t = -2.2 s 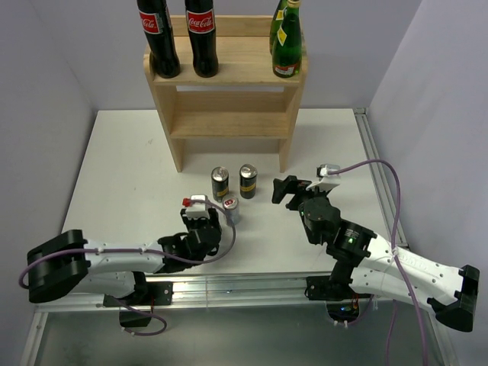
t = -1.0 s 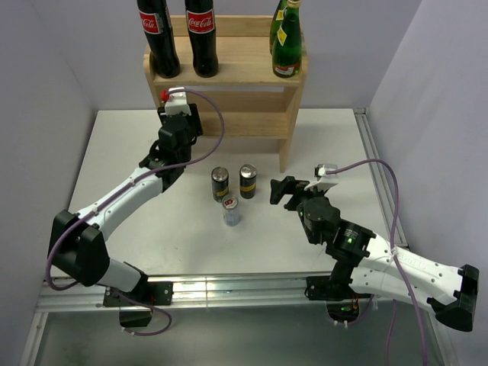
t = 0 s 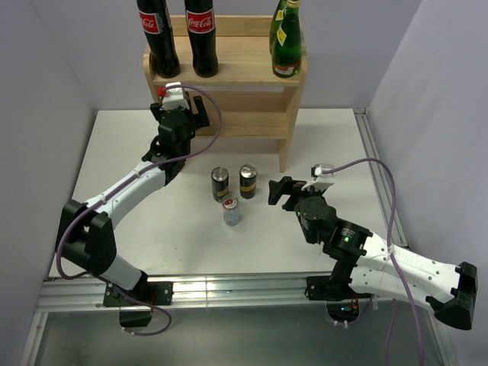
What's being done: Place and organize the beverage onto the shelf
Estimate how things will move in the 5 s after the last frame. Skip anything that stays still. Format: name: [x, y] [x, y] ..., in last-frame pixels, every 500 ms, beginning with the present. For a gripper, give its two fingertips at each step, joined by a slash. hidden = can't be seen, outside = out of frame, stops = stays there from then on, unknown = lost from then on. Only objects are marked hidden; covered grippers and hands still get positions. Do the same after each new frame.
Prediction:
silver Red Bull can: [231, 210] [231, 210] [231, 210] [231, 210] [230, 209] [225, 189] [215, 139] hidden hidden [204, 109] [204, 109]
robot's left gripper: [172, 110]/[200, 106] [173, 133]/[201, 128] [203, 195]/[229, 197] [217, 209]/[242, 212] [225, 214]/[243, 217] [224, 208]/[237, 210] [214, 148]/[229, 148] [210, 125]/[223, 125] [201, 120]/[214, 120] [195, 117]/[220, 116] [193, 124]/[219, 122]

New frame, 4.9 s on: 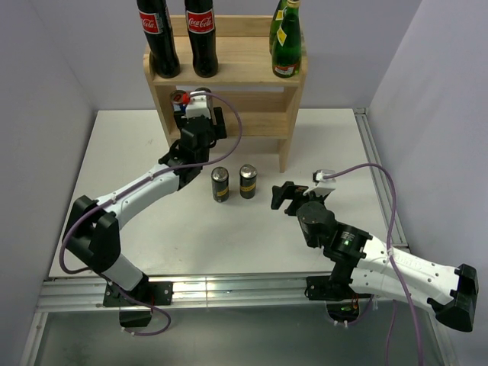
black and yellow can: [248, 181] [248, 181] [248, 181] [248, 181] [251, 177] [260, 172] [270, 141] [277, 114] [274, 109] stops
robot's left gripper: [194, 121]/[218, 119] [201, 157]/[226, 157] [199, 186]/[222, 186] [199, 186]/[222, 186] [198, 187]/[221, 186] [196, 184]/[218, 182] stops
robot's right gripper: [274, 186]/[300, 189] [269, 188]/[295, 189] [251, 196]/[275, 196] [236, 191]/[260, 190] [241, 179]/[258, 179] [250, 174]/[268, 175] [259, 139]/[278, 141] [267, 116]/[286, 120] [264, 109]/[283, 114] [260, 107]/[284, 113] [258, 110]/[284, 116]

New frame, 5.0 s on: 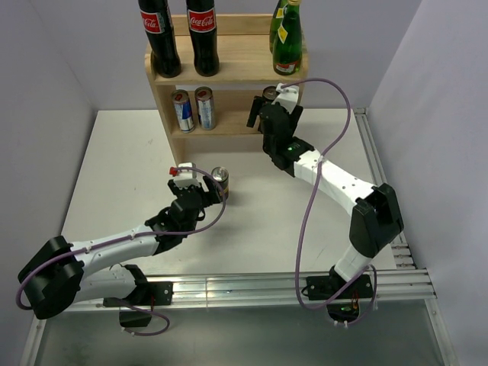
black and yellow can: [220, 184] [220, 184] [220, 184] [224, 182] [230, 164] hidden [245, 108] stops
robot's left gripper: [194, 184]/[216, 182] [201, 189]/[222, 188] [213, 191]/[233, 191] [218, 184]/[234, 184] [223, 162]/[240, 163] [231, 116]/[250, 118] [235, 113]/[253, 116] [237, 113]/[255, 115] [233, 107]/[259, 109] [226, 126]/[254, 127] [198, 168]/[228, 170]
robot's right gripper: [258, 111]/[284, 117] [267, 118]/[295, 125] [289, 141]/[317, 149] [301, 149]/[328, 158] [300, 155]/[327, 164] [301, 156]/[328, 165] [302, 158]/[329, 167] [301, 160]/[328, 170] [301, 160]/[327, 170] [300, 161]/[326, 170] [286, 162]/[314, 162]

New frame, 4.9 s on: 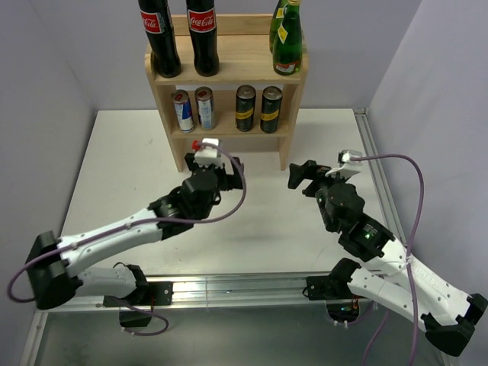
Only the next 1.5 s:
robot's left gripper: [213, 161]/[242, 163] [150, 156]/[181, 152] [142, 154]/[173, 151] [142, 155]/[174, 152]
robot's right gripper: [292, 164]/[319, 169] [314, 146]/[341, 143] [320, 149]/[349, 146] [320, 149]/[349, 147]

